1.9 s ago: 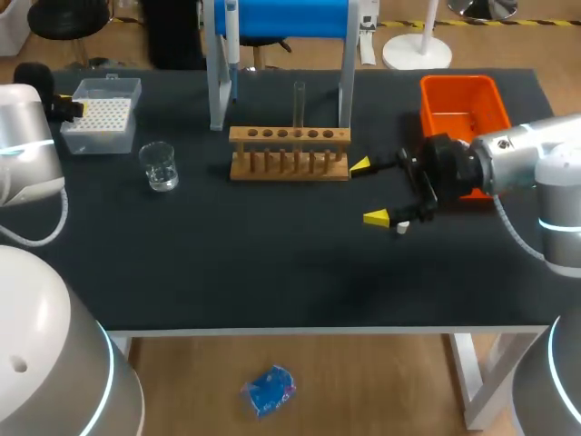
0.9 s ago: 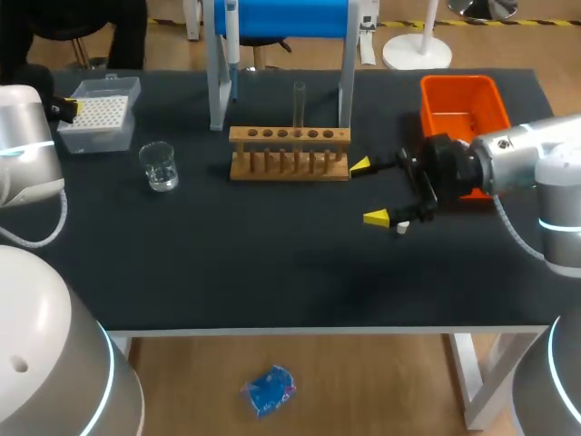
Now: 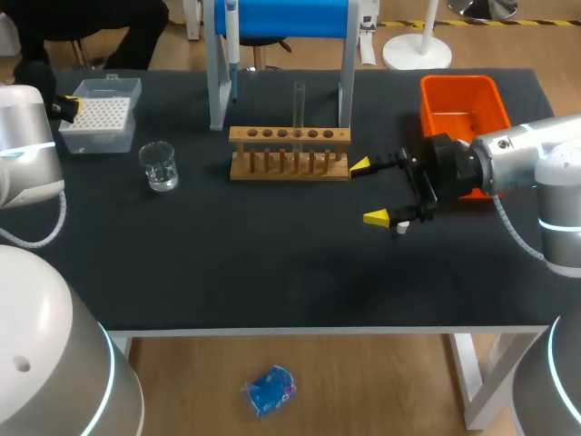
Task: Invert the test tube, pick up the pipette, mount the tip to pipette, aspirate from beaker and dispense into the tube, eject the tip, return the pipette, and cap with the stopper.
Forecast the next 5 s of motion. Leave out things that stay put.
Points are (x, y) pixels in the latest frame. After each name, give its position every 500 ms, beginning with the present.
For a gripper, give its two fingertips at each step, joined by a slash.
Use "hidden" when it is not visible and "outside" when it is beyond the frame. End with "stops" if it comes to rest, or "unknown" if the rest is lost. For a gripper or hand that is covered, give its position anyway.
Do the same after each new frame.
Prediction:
blue pipette tip: (77, 112) (75, 108) (74, 100) (74, 92) (91, 89) (121, 98) (164, 124) (183, 138) (211, 151) (261, 166) (283, 171)
robot's left gripper: (78, 101)/(81, 103) (76, 97)/(79, 98) (73, 88)/(76, 89) (73, 80)/(76, 82) (91, 74)/(94, 76) (123, 84)/(125, 86) (168, 112)/(170, 115) (195, 126)/(196, 129) (214, 136)/(215, 139) (268, 149)/(268, 152) (295, 155)/(296, 158)
robot's right gripper: (360, 217)/(347, 177) (360, 217)/(347, 177) (360, 217)/(347, 177) (360, 217)/(347, 177) (360, 217)/(347, 177) (362, 219)/(348, 178) (378, 232)/(361, 189) (378, 232)/(361, 189) (374, 230)/(359, 190) (349, 223)/(336, 187) (335, 218)/(322, 182)

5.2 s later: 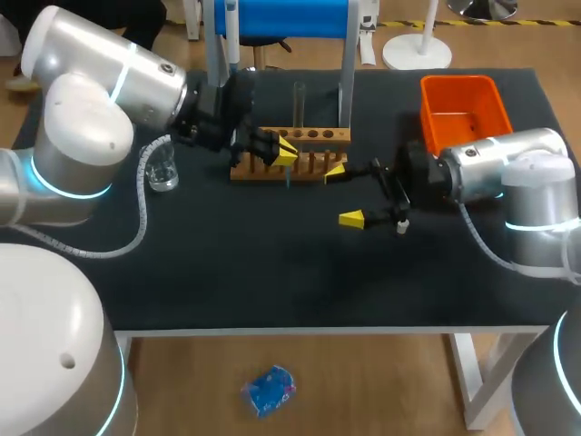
blue pipette tip: (289, 172) (301, 173) (311, 179) (314, 180) (316, 181) (318, 182) (318, 182) (325, 187) (341, 193) (349, 195) (349, 195)
robot's left gripper: (296, 155)/(296, 158) (309, 158)/(309, 161) (319, 163)/(319, 166) (323, 166)/(323, 169) (326, 166)/(326, 169) (327, 168)/(327, 171) (328, 162)/(329, 170) (325, 143)/(329, 179) (325, 143)/(329, 179) (325, 143)/(329, 179) (317, 131)/(323, 168)
robot's right gripper: (336, 218)/(322, 182) (329, 212)/(316, 177) (318, 205)/(307, 170) (309, 200)/(301, 174) (305, 192)/(301, 180) (305, 187)/(304, 184) (305, 188)/(304, 185) (309, 195)/(308, 192) (332, 201)/(332, 198) stops

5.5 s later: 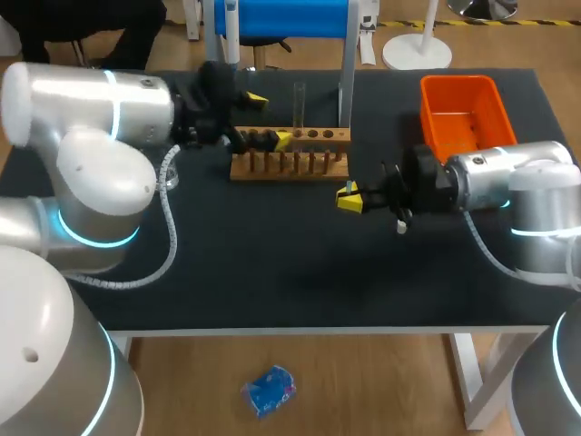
robot's left gripper: (266, 104)/(289, 133) (228, 81)/(261, 103) (230, 69)/(267, 89) (222, 60)/(261, 81) (212, 42)/(255, 55) (210, 34)/(253, 41) (208, 29)/(250, 34) (215, 24)/(250, 29) (222, 24)/(244, 27) stops

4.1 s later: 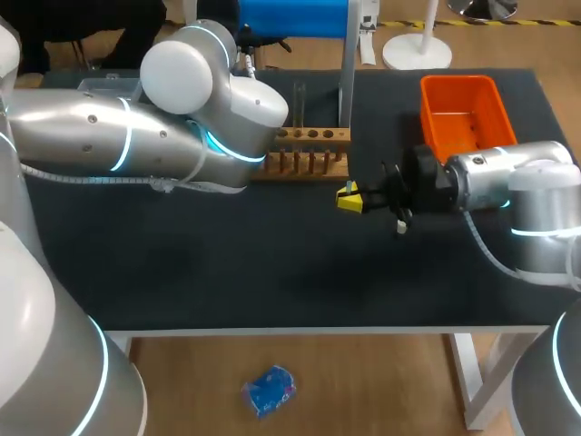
white and blue pipette: hidden hidden hidden hidden hidden hidden hidden hidden (251, 20) (270, 36) (288, 62)
robot's left gripper: (223, 24)/(243, 27) (223, 25)/(243, 27) (224, 25)/(242, 26) (226, 26)/(240, 27) (227, 26)/(238, 27) (227, 14)/(238, 16) (225, 3)/(236, 4) outside outside/(255, 3) (272, 17)/(284, 23) (289, 49)/(298, 58)

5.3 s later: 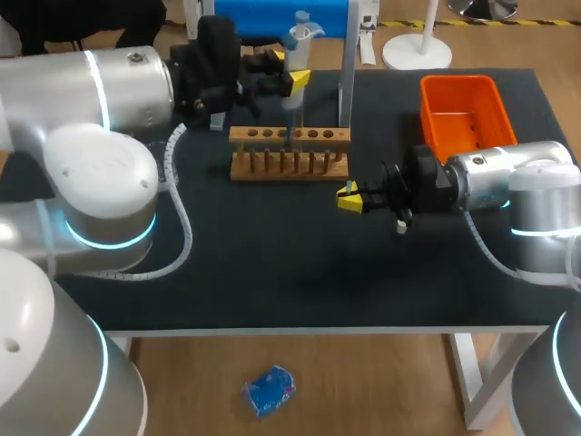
blue pipette tip: (349, 195) (349, 195) (349, 195) (349, 195) (349, 195) (349, 195) (349, 195) (341, 192) (331, 188) (325, 182) (326, 182)
white and blue pipette: (295, 78) (306, 80) (317, 81) (328, 83) (328, 81) (329, 80) (332, 89) stops
robot's left gripper: (301, 61)/(308, 71) (325, 71)/(329, 81) (333, 72)/(336, 82) (338, 71)/(340, 81) (339, 70)/(341, 80) (338, 69)/(341, 79) (342, 80)/(344, 90) stops
robot's right gripper: (335, 202)/(334, 199) (335, 202)/(334, 199) (335, 202)/(334, 199) (335, 202)/(334, 199) (335, 202)/(334, 199) (335, 202)/(334, 199) (335, 202)/(334, 199) (331, 199)/(330, 196) (315, 192)/(315, 189) (311, 186)/(310, 184) (313, 185)/(312, 182)

